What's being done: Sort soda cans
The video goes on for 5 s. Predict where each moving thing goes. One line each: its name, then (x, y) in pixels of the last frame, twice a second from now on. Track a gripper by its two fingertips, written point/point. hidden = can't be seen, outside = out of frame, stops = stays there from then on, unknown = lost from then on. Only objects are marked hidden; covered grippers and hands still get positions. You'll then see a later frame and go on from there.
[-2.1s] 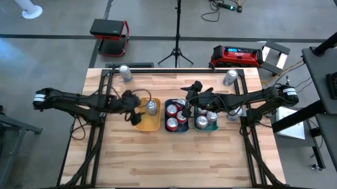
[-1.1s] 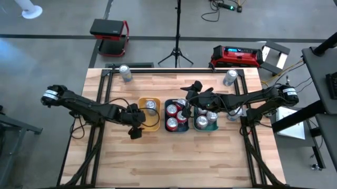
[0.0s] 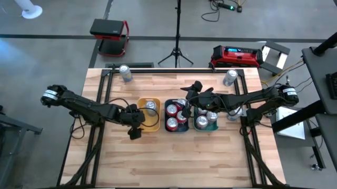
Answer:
silver soda can: (230, 78) (230, 78) (230, 78) (230, 78) (230, 78) (230, 78) hidden hidden hidden (217, 71) (193, 81)
left gripper: (138, 120)/(138, 115) (144, 114)/(141, 101) (144, 103)/(139, 90) (143, 100)/(137, 87) (141, 89)/(132, 78) (145, 84)/(137, 74) (145, 81)/(134, 72) (149, 81)/(137, 72) (147, 81)/(135, 72) (142, 80)/(131, 72) (139, 87)/(133, 78)
right gripper: (173, 101)/(180, 88) (182, 84)/(193, 73) (213, 75)/(225, 67) (220, 76)/(234, 70) (222, 78)/(236, 73) (222, 79)/(236, 75) (223, 79)/(236, 75) (223, 79)/(234, 74) (219, 77)/(229, 71) (213, 75)/(223, 69) (188, 86)/(197, 77)

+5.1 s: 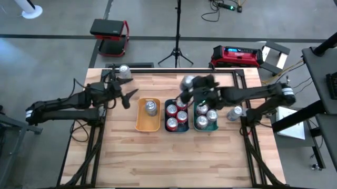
silver soda can: (187, 84) (164, 99) (153, 109) (148, 113) (148, 114) (149, 113) (148, 112) (148, 111) (148, 109) stops
left gripper: (138, 89)/(133, 79) (135, 100)/(133, 88) (134, 112)/(136, 100) (137, 118)/(142, 106) (140, 118)/(146, 104) (143, 119)/(147, 106) (147, 121)/(150, 106) (150, 120)/(152, 106) (151, 119)/(153, 105) stops
right gripper: (182, 89)/(191, 79) (158, 104)/(166, 94) (148, 115)/(155, 103) (145, 120)/(150, 107) (145, 121)/(150, 108) (145, 120)/(150, 107) (144, 119)/(149, 106) (144, 117)/(149, 104) (144, 116)/(149, 103) stops

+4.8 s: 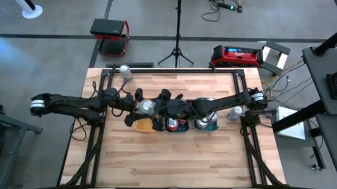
silver soda can: (147, 107) (147, 109) (147, 111) (147, 112) (148, 113) (148, 112) (146, 110) (140, 108) (141, 109) (144, 111) (146, 114)
left gripper: (152, 116)/(153, 102) (152, 118)/(154, 103) (153, 120)/(154, 105) (153, 122)/(155, 106) (154, 122)/(155, 106) (153, 121)/(154, 106) (149, 118)/(151, 105) (145, 115)/(145, 104) (146, 114)/(145, 104) (149, 118)/(148, 107) (150, 122)/(149, 111)
right gripper: (144, 114)/(150, 101) (144, 116)/(150, 102) (145, 118)/(150, 104) (145, 120)/(150, 106) (145, 120)/(150, 106) (145, 120)/(149, 105) (145, 118)/(148, 103) (145, 120)/(147, 105) (145, 121)/(148, 107) (144, 120)/(147, 106) (141, 121)/(144, 106)

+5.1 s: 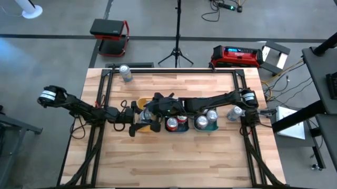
silver soda can: (146, 115) (143, 114) (139, 113) (137, 113) (140, 113) (142, 113) (145, 114) (149, 116) (152, 118) (153, 119) (154, 120)
left gripper: (150, 123)/(150, 111) (147, 121)/(147, 110) (144, 119)/(144, 109) (142, 119)/(143, 109) (145, 121)/(146, 110) (148, 121)/(149, 109) (150, 122)/(151, 109) (153, 123)/(154, 111) (154, 125)/(156, 112) (155, 125)/(157, 114) (156, 126)/(158, 115)
right gripper: (141, 121)/(143, 106) (140, 121)/(143, 107) (139, 121)/(142, 107) (139, 121)/(142, 107) (140, 122)/(144, 107) (141, 122)/(145, 107) (144, 122)/(148, 108) (148, 123)/(151, 111) (150, 124)/(154, 112) (152, 125)/(155, 113) (154, 126)/(156, 114)

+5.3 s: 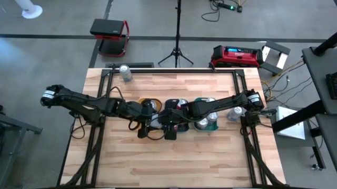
silver soda can: (155, 121) (155, 121) (155, 119) (155, 118) (154, 119) (155, 120) (154, 120) (147, 116) (143, 112) stops
left gripper: (157, 126)/(158, 115) (157, 126)/(158, 115) (157, 125)/(159, 114) (158, 125)/(159, 112) (156, 125)/(158, 113) (155, 125)/(158, 115) (154, 125)/(157, 115) (146, 122)/(150, 111) (142, 117)/(147, 108) stops
right gripper: (155, 126)/(157, 115) (155, 126)/(157, 115) (154, 125)/(157, 114) (153, 124)/(157, 113) (154, 125)/(158, 113) (155, 126)/(158, 114) (155, 127)/(158, 112) (163, 125)/(165, 109) (168, 125)/(170, 109) (169, 126)/(171, 110) (168, 128)/(170, 112)

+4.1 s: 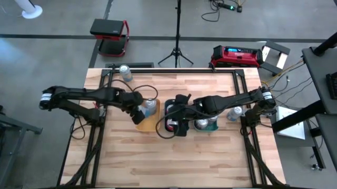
left gripper: (141, 117)/(147, 107) (142, 117)/(148, 108) (142, 118)/(148, 109) (142, 118)/(148, 110) (142, 119)/(149, 110) (140, 117)/(148, 107) (136, 105)/(144, 96) (131, 93)/(139, 84) (123, 77)/(133, 73) (116, 68)/(129, 69) (117, 70)/(132, 71)
right gripper: (169, 124)/(171, 109) (169, 126)/(171, 110) (168, 128)/(170, 112) (168, 130)/(170, 114) (169, 131)/(171, 115) (169, 131)/(171, 116) (170, 132)/(172, 116) (170, 132)/(172, 116) (171, 132)/(172, 117) stops

